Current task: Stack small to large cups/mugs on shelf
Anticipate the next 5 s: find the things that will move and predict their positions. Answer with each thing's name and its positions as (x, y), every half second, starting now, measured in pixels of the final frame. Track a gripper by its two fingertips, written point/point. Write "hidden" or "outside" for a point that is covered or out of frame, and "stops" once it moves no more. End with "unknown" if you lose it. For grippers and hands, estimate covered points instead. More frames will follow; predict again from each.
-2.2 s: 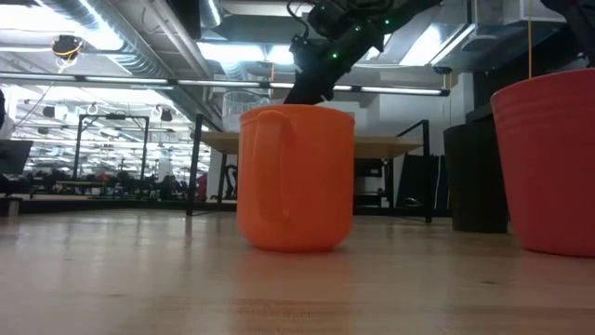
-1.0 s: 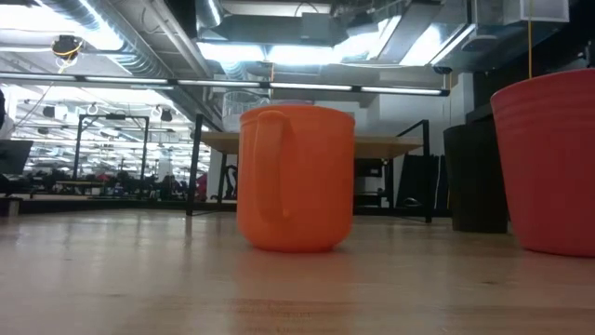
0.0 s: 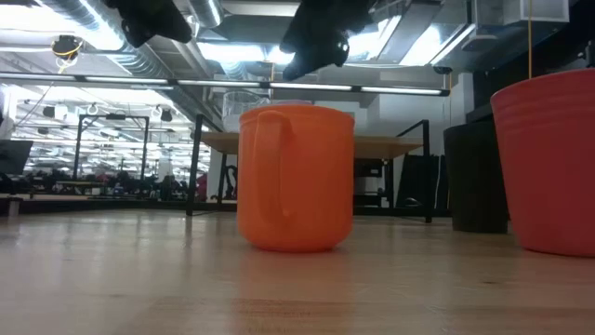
orange mug: (296, 178) (296, 178) (296, 178) (306, 179) (324, 160) (339, 154) (352, 165) (364, 176) (365, 181) (361, 181) (354, 161)
robot's right gripper: (285, 55)/(287, 79) (289, 110)/(286, 134) (291, 138)/(299, 160) (310, 162)/(318, 172) (285, 127)/(285, 128) (310, 116)/(309, 116) (313, 154)/(303, 154) (324, 139)/(297, 142) (329, 145)/(325, 151) (352, 147)/(349, 152) (355, 179)/(352, 181)

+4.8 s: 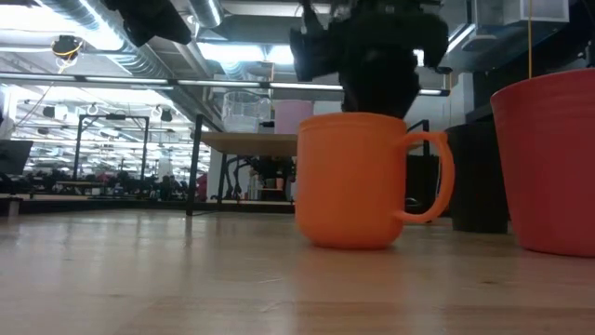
orange mug: (362, 181) (343, 133) (325, 85) (317, 65) (323, 85) (329, 105) (330, 109) (331, 109) (329, 109) (322, 109) (314, 109)
robot's right gripper: (366, 174)/(363, 175) (349, 181)/(347, 181) (313, 117)/(312, 117) (308, 72)/(307, 72) (304, 92)/(304, 92) (315, 105)/(314, 105) (318, 107)/(315, 106) (320, 87)/(317, 87) (359, 66)/(358, 69) (367, 119)/(366, 121) (333, 119)/(333, 119)

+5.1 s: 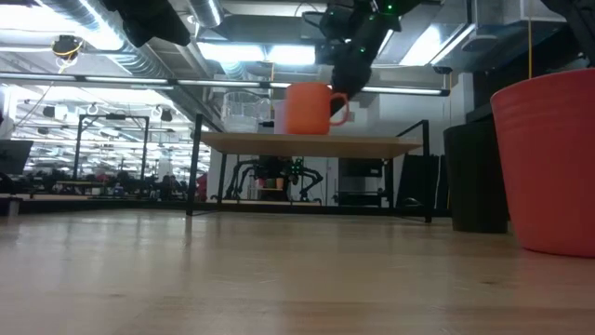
orange mug: (312, 109) (307, 108) (301, 108) (298, 108) stops
robot's right gripper: (327, 116)/(327, 117) (318, 111)/(318, 111) (363, 99)/(364, 102) (327, 124)/(327, 127) (308, 127)/(309, 126) (280, 98)/(281, 100) (271, 101)/(274, 101) (276, 103)/(279, 103) (317, 36)/(318, 38) (439, 10)/(438, 16) (451, 87)/(450, 88)

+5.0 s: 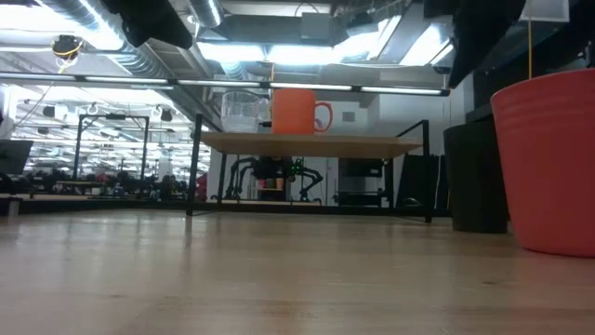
black cup: (479, 177) (479, 177) (479, 177) (470, 161) (426, 79) (378, 50) (360, 80) (363, 109) stops
robot's right gripper: (451, 87)/(450, 88) (439, 93)/(440, 93) (463, 134)/(459, 135) (468, 163)/(463, 164) (438, 97)/(438, 97) (389, 22)/(389, 22) (364, 64)/(364, 64) (366, 98)/(366, 98) (365, 98)/(367, 99) (369, 72)/(372, 73) outside

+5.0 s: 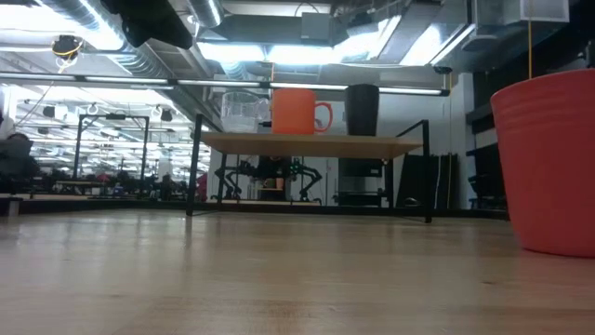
red cup: (561, 162) (561, 162) (561, 162) (561, 162) (561, 162) (561, 162) (561, 162) (561, 162) (534, 108) (407, 21) (373, 55)
robot's right gripper: outside outside/(487, 5) (497, 55)/(497, 65) (479, 97)/(478, 105) (463, 78)/(458, 103) (501, 51)/(489, 83) (526, 101)/(506, 124) (531, 157)/(510, 167) (519, 147)/(518, 148) (392, 12)/(392, 12) (380, 57)/(380, 57)

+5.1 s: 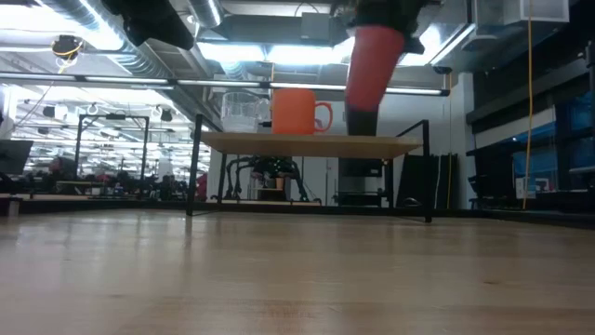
red cup: (372, 68) (373, 98) stops
robot's left gripper: (192, 46)/(191, 43) (192, 46)/(191, 43) (192, 46)/(191, 43) (192, 46)/(191, 43) (191, 46)/(191, 43) (191, 45)/(191, 41) (191, 39)/(191, 36) (190, 28)/(190, 24) outside outside (167, 54)/(166, 50)
robot's right gripper: (378, 71)/(379, 71) (379, 101)/(379, 101) (378, 102)/(382, 104) (368, 79)/(377, 85) (370, 22)/(378, 30) (381, 14)/(388, 24) outside/(426, 5) (425, 16)/(428, 33) (424, 25)/(419, 42) (445, 51)/(438, 66) (454, 83)/(446, 93)

